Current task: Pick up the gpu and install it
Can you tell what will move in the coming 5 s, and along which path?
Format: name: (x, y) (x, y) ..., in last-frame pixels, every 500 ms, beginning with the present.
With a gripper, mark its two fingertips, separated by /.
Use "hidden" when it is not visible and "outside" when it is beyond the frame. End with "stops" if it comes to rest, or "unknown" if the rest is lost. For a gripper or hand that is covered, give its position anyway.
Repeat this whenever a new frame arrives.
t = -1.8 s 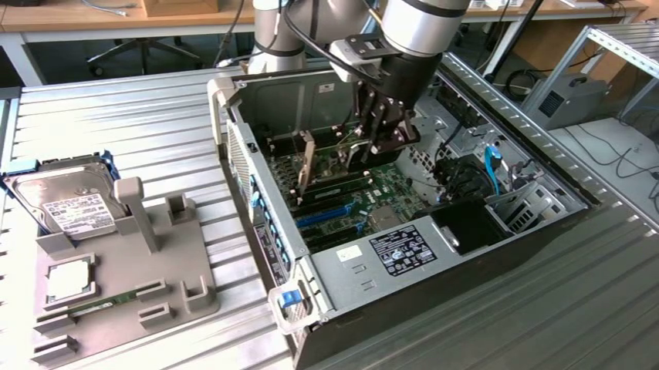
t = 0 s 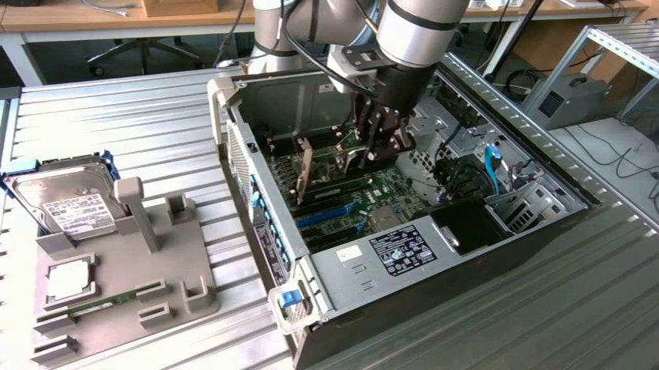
graphics card with metal bracket: (347, 170) (346, 172) (345, 175) (344, 177) (344, 180) (343, 182) (344, 185) (344, 188) (343, 189) stops
gripper: (361, 155)/(366, 163) (360, 157)/(365, 165) (359, 160)/(364, 168) (358, 163)/(363, 171) (357, 166)/(362, 174) (356, 168)/(361, 177) (357, 170)/(362, 179) (359, 173)/(364, 182) (358, 174)/(363, 183) (356, 176)/(361, 185) (353, 179)/(358, 187)

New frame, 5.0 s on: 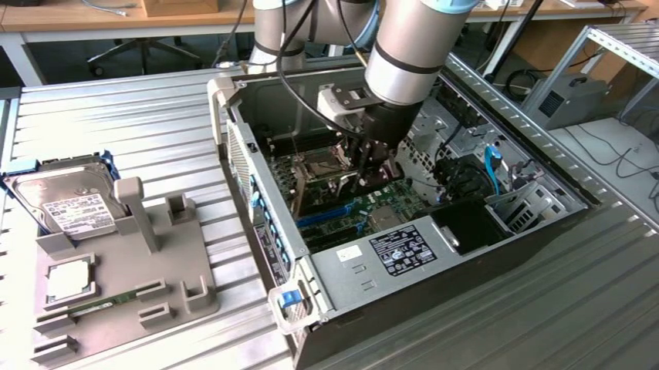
graphics card with metal bracket: (340, 192) (337, 195) (334, 198) (332, 199) (329, 200) (327, 201) stops
gripper: (353, 179)/(358, 187) (351, 181)/(356, 190) (349, 182)/(354, 191) (346, 183)/(351, 192) (343, 184)/(348, 193) (341, 186)/(346, 195) (340, 188)/(345, 196) stops

